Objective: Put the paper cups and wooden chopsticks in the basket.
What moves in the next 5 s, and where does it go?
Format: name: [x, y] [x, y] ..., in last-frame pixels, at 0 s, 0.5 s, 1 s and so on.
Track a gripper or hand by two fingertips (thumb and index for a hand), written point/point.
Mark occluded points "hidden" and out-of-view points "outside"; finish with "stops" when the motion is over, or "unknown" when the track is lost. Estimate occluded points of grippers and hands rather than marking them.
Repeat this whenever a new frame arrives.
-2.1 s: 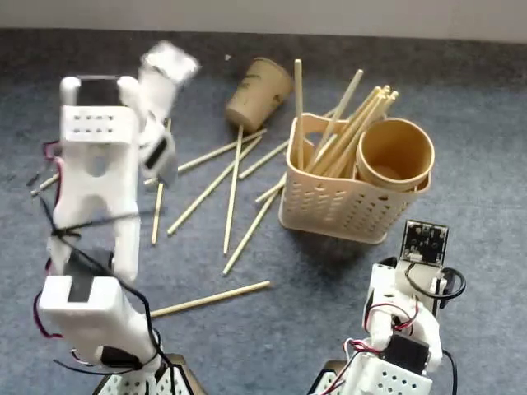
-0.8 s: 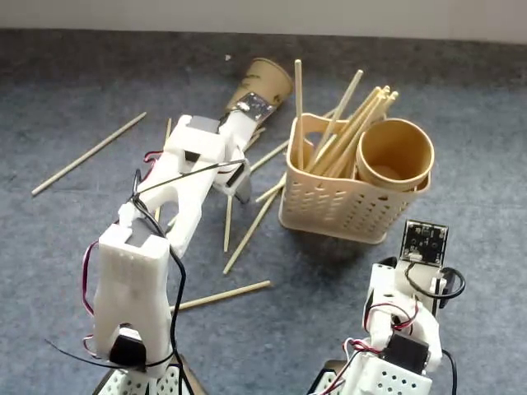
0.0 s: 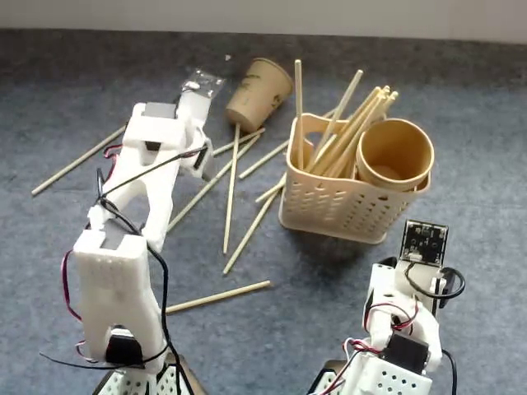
brown paper cup: [259, 95] [259, 95] [259, 94] [255, 91] [243, 83] [231, 75] [228, 72] stops
wooden chopstick: [231, 188] [231, 188] [229, 191] [243, 183] [287, 149] [332, 116] [365, 98] [365, 115] [359, 130] stops
wooden chopstick: [205, 156] [205, 156] [203, 151] [198, 144] [193, 143] [187, 142] stops
wooden chopstick: [213, 184] [213, 184] [213, 184] [210, 183] [201, 179] [193, 174] stops
wooden chopstick: [288, 142] [288, 142] [287, 142] [285, 142] hidden hidden hidden hidden [256, 125] stops
left gripper: [181, 174]/[207, 180] [199, 169]/[230, 179] [223, 166]/[249, 176] [251, 151]/[258, 156] [305, 118]/[312, 123] [359, 86]/[367, 90] [390, 68]/[399, 73] [393, 57]/[414, 68] [245, 49]/[276, 53] [157, 72]/[185, 72] [179, 94]/[201, 96]

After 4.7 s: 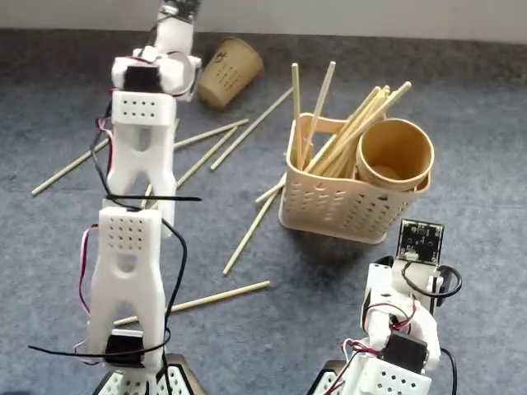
brown paper cup: [229, 72] [225, 70] [223, 72] [221, 74] [219, 80] [221, 85] [227, 87] [230, 91] [226, 100] [224, 104] [216, 98]
wooden chopstick: [359, 131] [359, 131] [359, 131] [359, 131] [359, 131] [352, 127] [340, 122] stops
wooden chopstick: [153, 179] [153, 179] [152, 179] [152, 179] [151, 179] [135, 181] [109, 184] stops
wooden chopstick: [89, 154] [89, 154] [89, 154] [89, 154] [89, 154] [85, 151] [79, 147] stops
left gripper: [163, 89]/[188, 91] [189, 97]/[210, 100] [181, 92]/[203, 93] [172, 86]/[196, 85] [169, 98]/[191, 99] [149, 98]/[170, 100] [117, 84]/[138, 82] [204, 97]/[222, 100] [135, 85]/[166, 83] [146, 102]/[175, 102] [162, 130]/[186, 133]
hand on the left: outside [7, 388]/[20, 393] [7, 383]/[22, 378] [7, 377]/[24, 364] outside outside outside outside outside outside outside

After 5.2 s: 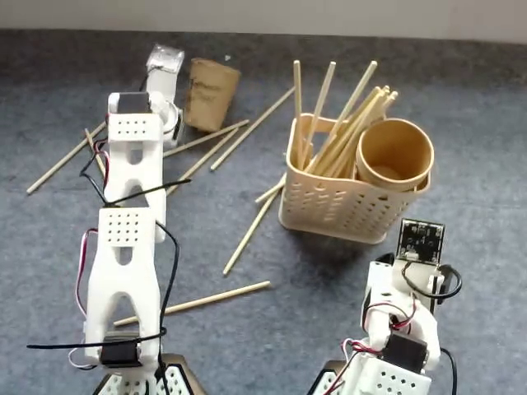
brown paper cup: [211, 94] [222, 89] [224, 88] [236, 87] [240, 88] [231, 87] [215, 89] [213, 94] [213, 94] [215, 87] [215, 94]
wooden chopstick: [187, 146] [187, 146] [187, 146] [189, 152] [192, 157] stops
left gripper: [156, 138]/[179, 142] [152, 118]/[177, 120] [178, 112]/[201, 116] [179, 138]/[201, 142] [200, 117]/[223, 121] [206, 114]/[228, 117] [171, 133]/[194, 136] [121, 100]/[148, 100] [150, 92]/[180, 91] [169, 87]/[195, 87] [162, 124]/[191, 128]
hand on the left: outside outside outside outside outside outside outside outside [16, 393]/[49, 387] [33, 393]/[74, 383] outside

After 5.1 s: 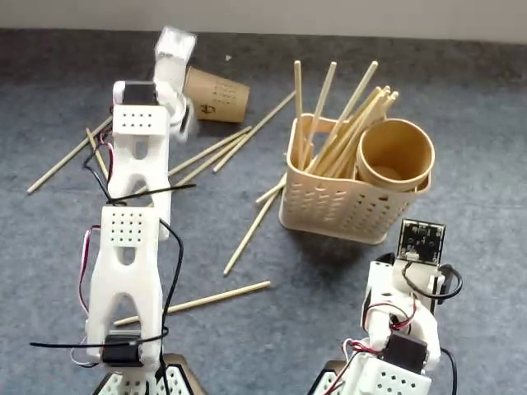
brown paper cup: [215, 96] [209, 108] [203, 119] [200, 128] [191, 138] [160, 175] [154, 181] [154, 188] [141, 190] [135, 198] [169, 180]
wooden chopstick: [109, 184] [109, 184] [109, 184] [109, 184] [109, 184] [109, 184] hidden [109, 184] [94, 193] [80, 203] [69, 216]
left gripper: [160, 133]/[189, 138] [164, 133]/[195, 139] [168, 132]/[200, 140] [132, 102]/[172, 101] [137, 95]/[172, 91] [156, 124]/[191, 127] [149, 135]/[190, 140] [151, 159]/[187, 169] [140, 164]/[165, 173] [141, 167]/[160, 175] [181, 150]/[192, 155]

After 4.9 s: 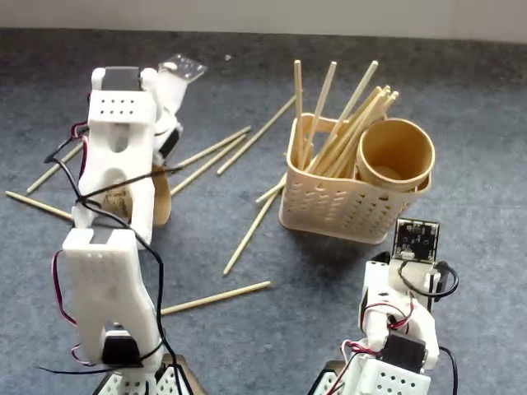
brown paper cup: [137, 196] [297, 117] [417, 88] [451, 126] [441, 141] [423, 138] [411, 143] [396, 152] stops
left gripper: [147, 165]/[156, 170] [320, 92]/[333, 93] [442, 64]/[456, 64] [464, 97]/[475, 98] [438, 105]/[449, 106] [409, 99]/[420, 99] [397, 95]/[421, 88] [343, 71]/[413, 46] [170, 114]/[226, 109] [184, 195]/[219, 203] [196, 212]/[227, 221]
right gripper: [386, 253]/[441, 270] [386, 253]/[441, 270] [386, 253]/[441, 270] [386, 253]/[441, 270] [386, 253]/[441, 270] [386, 253]/[441, 270] [386, 253]/[441, 270] [386, 253]/[441, 270] [386, 253]/[441, 270] [386, 253]/[441, 270] [417, 231]/[479, 253]

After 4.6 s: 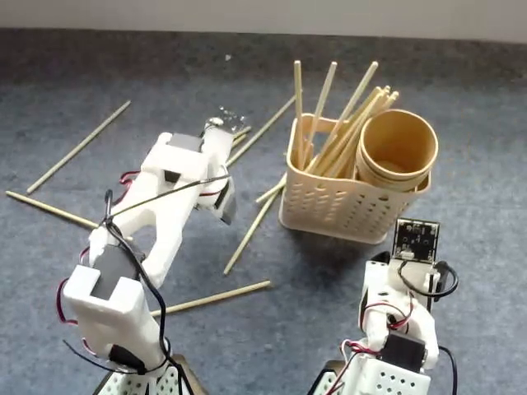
left gripper: [198, 212]/[229, 222] [196, 211]/[227, 221] [194, 211]/[226, 220] [194, 211]/[226, 220] [194, 211]/[226, 220] [192, 199]/[231, 211] [189, 188]/[236, 201] [184, 179]/[235, 194] [176, 174]/[223, 190] [168, 168]/[211, 186] [172, 165]/[202, 179]
right gripper: [386, 253]/[441, 270] [425, 226]/[488, 249] [460, 187]/[525, 217] [483, 108]/[525, 140] [455, 105]/[517, 136] [451, 124]/[514, 149] [447, 143]/[511, 163] [436, 168]/[500, 185] [416, 201]/[477, 218] [395, 234]/[454, 252] [386, 247]/[443, 265]

